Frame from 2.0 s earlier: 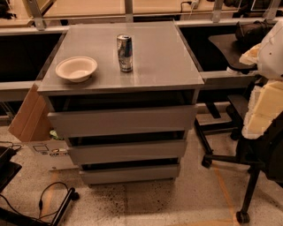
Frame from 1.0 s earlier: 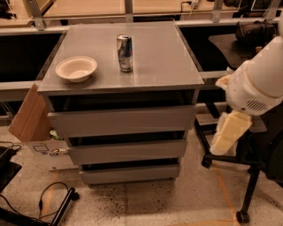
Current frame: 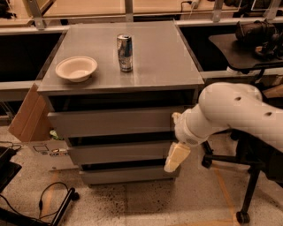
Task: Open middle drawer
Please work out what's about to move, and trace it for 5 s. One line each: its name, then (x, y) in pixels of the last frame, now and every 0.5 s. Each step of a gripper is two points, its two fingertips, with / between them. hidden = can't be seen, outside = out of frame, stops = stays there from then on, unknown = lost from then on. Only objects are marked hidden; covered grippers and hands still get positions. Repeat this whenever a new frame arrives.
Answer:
robot gripper: (168, 170)/(174, 116) (166, 173)/(172, 119) (159, 178)/(164, 127) (154, 180)/(155, 132) (153, 179)/(149, 136) (152, 181)/(150, 138) (155, 183)/(153, 141) (157, 180)/(154, 140) (156, 176)/(153, 138) (154, 173)/(153, 141) (152, 166)/(151, 147)

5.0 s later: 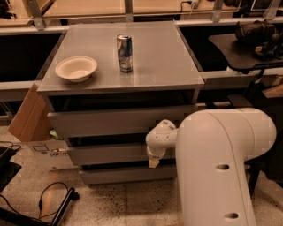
gray middle drawer: (127, 148) (127, 149) (127, 149) (127, 150) (127, 151) (127, 152) (127, 152) (127, 153) (128, 157) (128, 161) (128, 162)
robot gripper: (152, 166)/(151, 147) (152, 161)/(152, 151) (153, 159)/(152, 153) (153, 159)/(152, 154) (153, 160)/(152, 154) (153, 165)/(152, 151) (153, 176)/(151, 143) (152, 170)/(151, 150) (152, 166)/(151, 162) (152, 172)/(151, 160) (153, 179)/(151, 155)

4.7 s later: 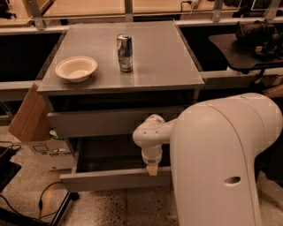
gray middle drawer: (128, 162) (128, 163) (128, 163) (128, 163) (128, 164) (128, 165) (128, 168) (128, 173) stops
robot gripper: (153, 174)/(151, 159) (153, 182)/(150, 153) (152, 188)/(150, 145) (152, 189)/(151, 145) (153, 194)/(152, 154) (154, 202)/(154, 168) (157, 200)/(157, 181) (160, 198)/(160, 187) (159, 205)/(159, 181) (156, 209)/(157, 175) (155, 218)/(157, 166)

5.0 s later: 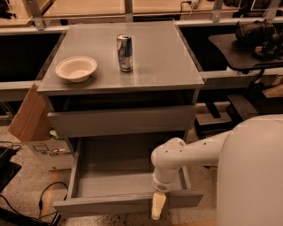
gray middle drawer: (128, 175) (128, 175) (128, 175) (128, 175) (128, 175) (128, 176) (129, 178) (130, 187) (130, 190) stops
robot gripper: (155, 218)/(157, 166) (153, 212)/(154, 159) (151, 204)/(150, 152) (161, 188)/(160, 160) (168, 181)/(166, 168) (173, 183)/(172, 178) (178, 194)/(177, 190) (180, 215)/(179, 211) (177, 220)/(175, 215) (175, 208)/(171, 202) (179, 173)/(176, 169)

